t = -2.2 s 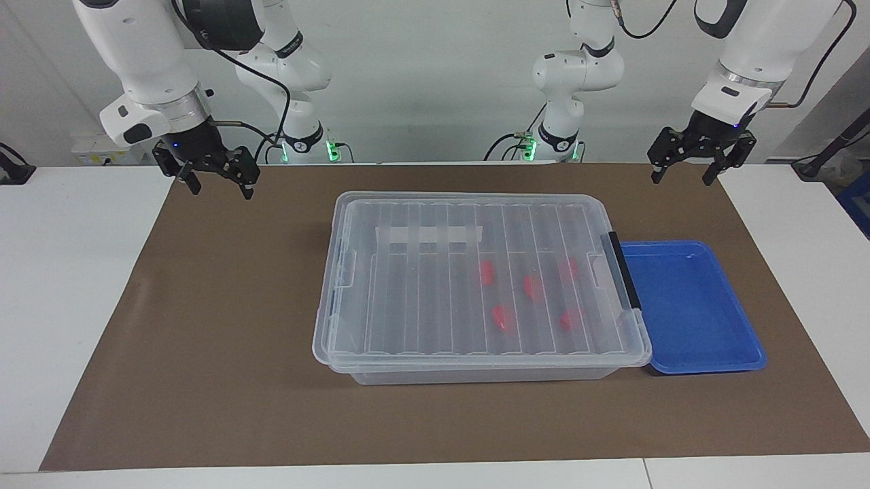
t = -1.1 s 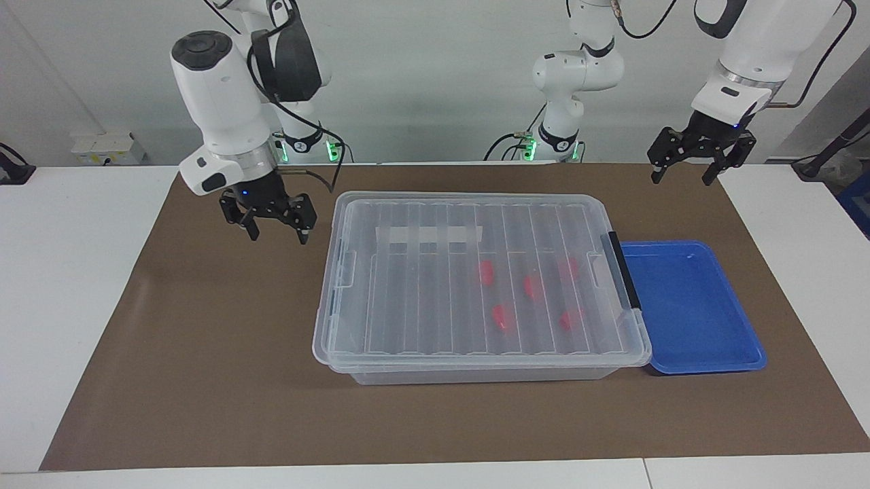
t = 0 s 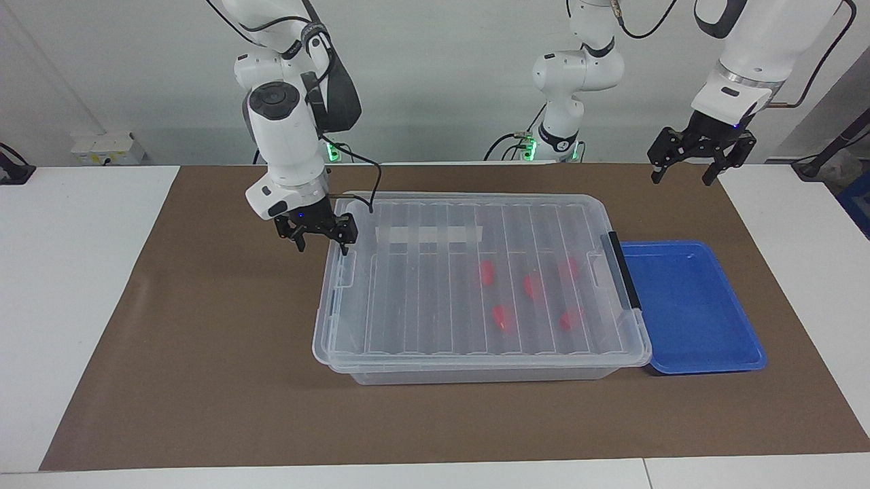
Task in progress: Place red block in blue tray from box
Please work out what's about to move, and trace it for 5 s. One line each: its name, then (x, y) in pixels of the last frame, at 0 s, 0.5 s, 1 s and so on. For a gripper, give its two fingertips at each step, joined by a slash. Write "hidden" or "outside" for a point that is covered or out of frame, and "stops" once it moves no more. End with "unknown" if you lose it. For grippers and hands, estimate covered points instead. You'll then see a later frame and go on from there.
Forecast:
clear plastic box lid: (478, 277) (448, 277) (399, 277) (385, 277) (372, 277) (359, 277) stops
red block: (533, 287) (533, 287) (533, 287) (533, 287) (533, 287) (533, 287) (533, 287) (534, 289) (537, 290) (551, 278) (628, 224)
robot's left gripper: (659, 180)/(707, 181) (659, 180)/(707, 181) (659, 180)/(707, 181) (659, 180)/(707, 181) (644, 205)/(684, 198) (567, 261)/(600, 249) (540, 277)/(570, 266) (524, 297)/(553, 285) (527, 297)/(544, 291) (539, 287)/(550, 282) (624, 225)/(638, 220)
robot's right gripper: (305, 248)/(345, 252) (273, 251)/(313, 253) (223, 251)/(266, 248) (199, 253)/(243, 245) (192, 254)/(237, 244) (184, 253)/(230, 244) (198, 229)/(245, 229) (210, 201)/(257, 207) (202, 199)/(249, 206) stops

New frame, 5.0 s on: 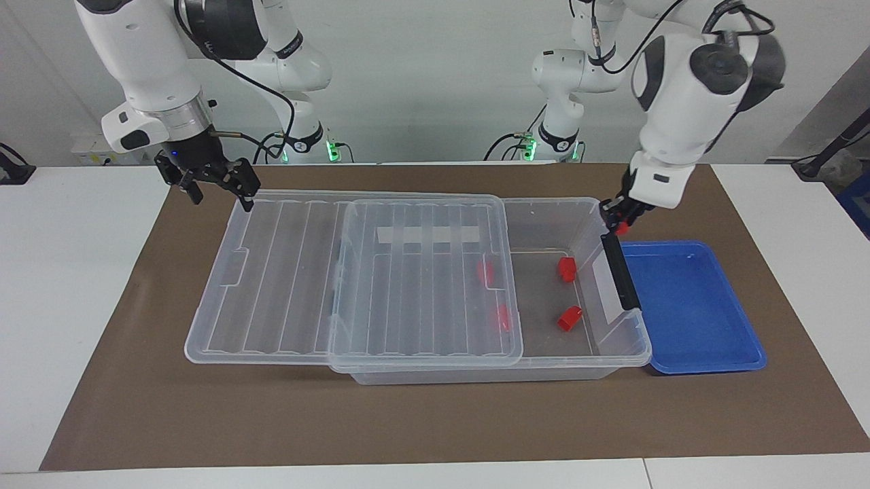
clear plastic box lid: (359, 277) (359, 277) (359, 277) (359, 277) (359, 277) (359, 277) (360, 277) (368, 277) (389, 277) (410, 277) (451, 277)
red block: (620, 225) (708, 211) (721, 255) (695, 277) (677, 290) stops
robot's left gripper: (612, 230)/(626, 224) (711, 214)/(726, 212) (714, 257)/(729, 257) (688, 281)/(702, 280) (671, 295)/(684, 295) (666, 286)/(696, 284) (705, 208)/(748, 206) (641, 166)/(687, 165) (632, 170)/(677, 167) (636, 168)/(681, 166) (642, 172)/(686, 169)
robot's right gripper: (200, 200)/(247, 207) (193, 204)/(238, 212) (193, 218)/(230, 225) (184, 244)/(185, 244) (172, 259)/(172, 259) (182, 265)/(182, 265) (200, 269)/(201, 269) (214, 270)/(214, 270) (226, 270)/(226, 270) (254, 269)/(255, 269) (302, 263)/(303, 263)

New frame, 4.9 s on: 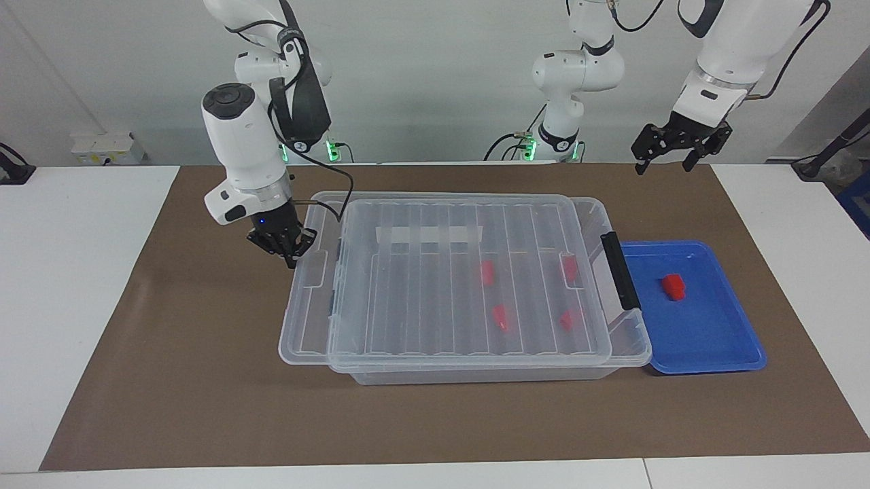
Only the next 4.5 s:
clear plastic box lid: (444, 277) (469, 277) (481, 277) stops
robot's right gripper: (295, 264)/(295, 264) (319, 260)/(319, 260) (329, 257)/(329, 257) (308, 252)/(310, 252) (257, 231)/(289, 237) (215, 201)/(259, 210) (205, 196)/(252, 204) stops

